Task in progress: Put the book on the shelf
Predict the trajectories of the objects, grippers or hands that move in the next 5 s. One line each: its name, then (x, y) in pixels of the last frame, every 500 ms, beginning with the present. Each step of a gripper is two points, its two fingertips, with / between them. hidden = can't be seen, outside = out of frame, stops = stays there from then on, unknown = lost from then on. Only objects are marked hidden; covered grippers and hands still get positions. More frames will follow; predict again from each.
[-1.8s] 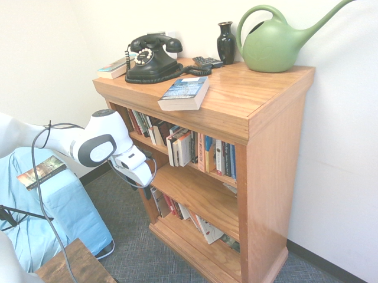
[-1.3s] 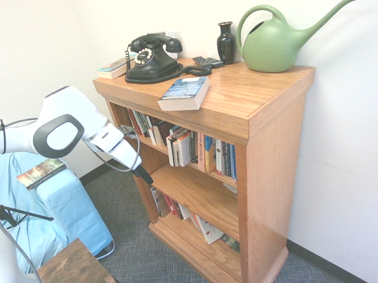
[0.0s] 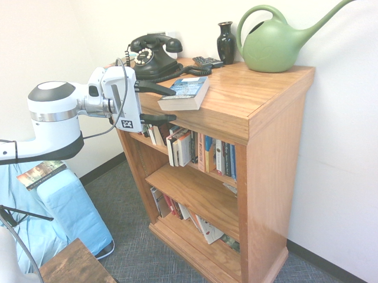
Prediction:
blue paperback book: (184, 93) (184, 93) (184, 93) (185, 93) (185, 92) (170, 89) (139, 108) (123, 147) (134, 157) (140, 149) (153, 145)
robot gripper: (175, 93)/(176, 117) (177, 91)/(178, 116) (180, 91)/(179, 112) (183, 94)/(181, 108) (185, 96)/(182, 107) (174, 101)/(170, 110) (140, 125)/(135, 129) (115, 158)/(109, 157) (126, 160)/(120, 157) (135, 153)/(129, 150) (149, 150)/(143, 147)

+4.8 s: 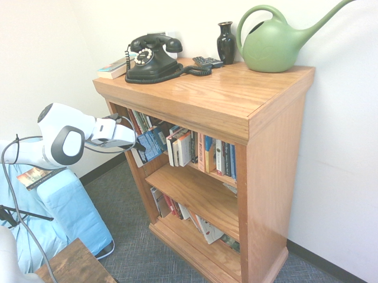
blue paperback book: (149, 146) (158, 144) (161, 143) (164, 142) (168, 139) (172, 136) (174, 136) stops
robot gripper: (145, 150)/(139, 147) (155, 149)/(149, 146) (158, 147)/(152, 144) (161, 145)/(155, 142) (166, 142)/(160, 139) (170, 138)/(164, 135) (173, 137)/(167, 134) (174, 137)/(165, 134) (174, 139)/(160, 133) (164, 140)/(149, 133) (142, 142)/(129, 137)

